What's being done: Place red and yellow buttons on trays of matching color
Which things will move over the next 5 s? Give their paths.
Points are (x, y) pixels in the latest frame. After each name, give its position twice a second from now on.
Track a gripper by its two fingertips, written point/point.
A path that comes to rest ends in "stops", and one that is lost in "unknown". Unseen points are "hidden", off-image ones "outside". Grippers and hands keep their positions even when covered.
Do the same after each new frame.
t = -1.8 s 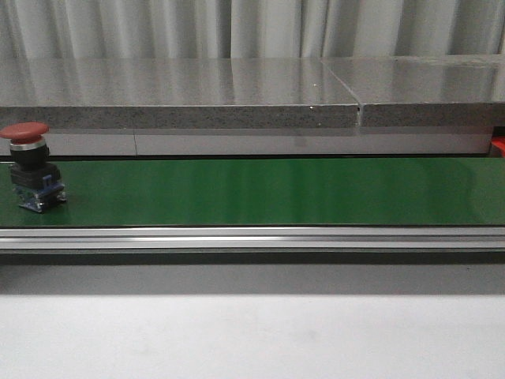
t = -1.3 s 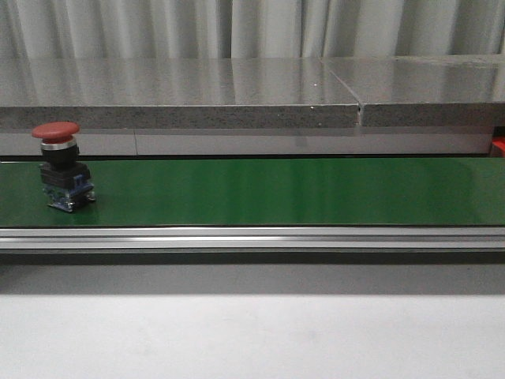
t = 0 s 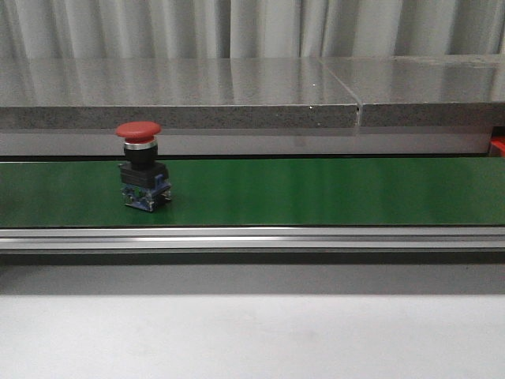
red mushroom push button: (144, 166) (176, 166) (209, 166) (240, 166) (271, 165) (301, 165) (333, 165) (366, 164) (398, 164) (426, 157) hidden
yellow mushroom push button: hidden hidden hidden hidden (13, 162) (34, 161) (63, 161) (93, 160) (122, 160) (152, 160) (182, 159)
robot's right gripper: outside outside outside outside outside outside outside outside (470, 154)/outside (421, 161)/(462, 157) (488, 61)/outside

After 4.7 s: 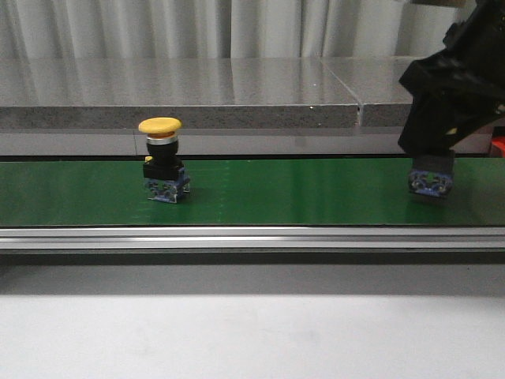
yellow mushroom push button: (164, 159) (193, 159) (222, 159) (252, 159) (282, 159) (312, 159) (340, 159) (371, 158) (404, 158) (438, 158) (466, 157)
robot's right gripper: (427, 149)/(454, 147) outside outside outside outside outside outside outside (496, 138)/outside (463, 141)/outside (460, 152)/(495, 149)

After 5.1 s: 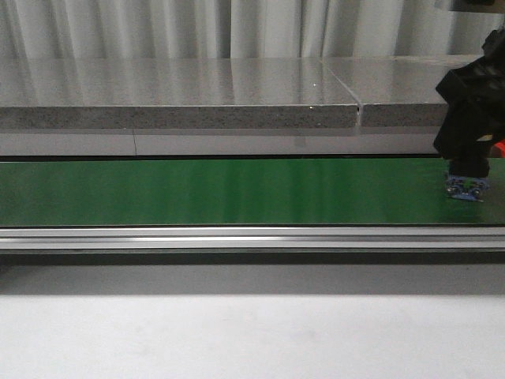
robot's right gripper: (463, 151)/(491, 148) outside outside outside outside outside outside outside outside outside outside

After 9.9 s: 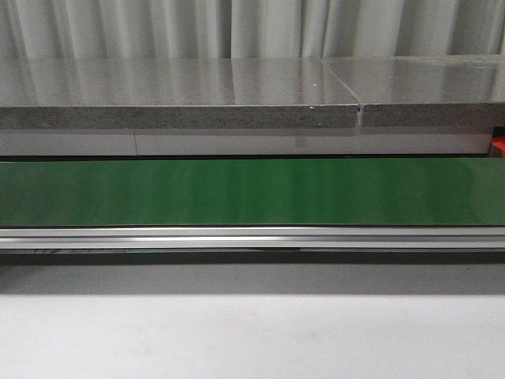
red mushroom push button: hidden hidden hidden hidden hidden hidden (0, 159) (17, 158) (46, 157) (76, 157) (109, 156)

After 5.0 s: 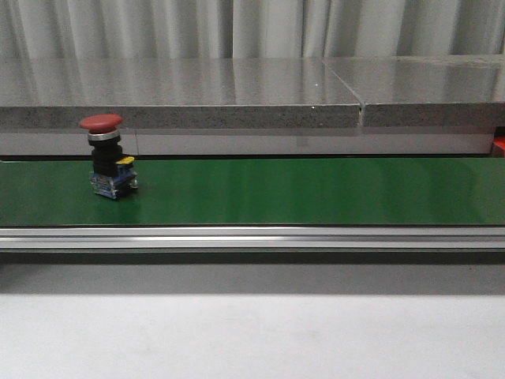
red mushroom push button: (109, 156) (141, 156) (167, 156) (196, 156) (224, 156) (253, 156) (282, 156) (310, 156) (339, 155) (367, 155) (392, 155)
yellow mushroom push button: hidden hidden hidden hidden hidden hidden (3, 155) (21, 155) (48, 154) (73, 154) (96, 154)

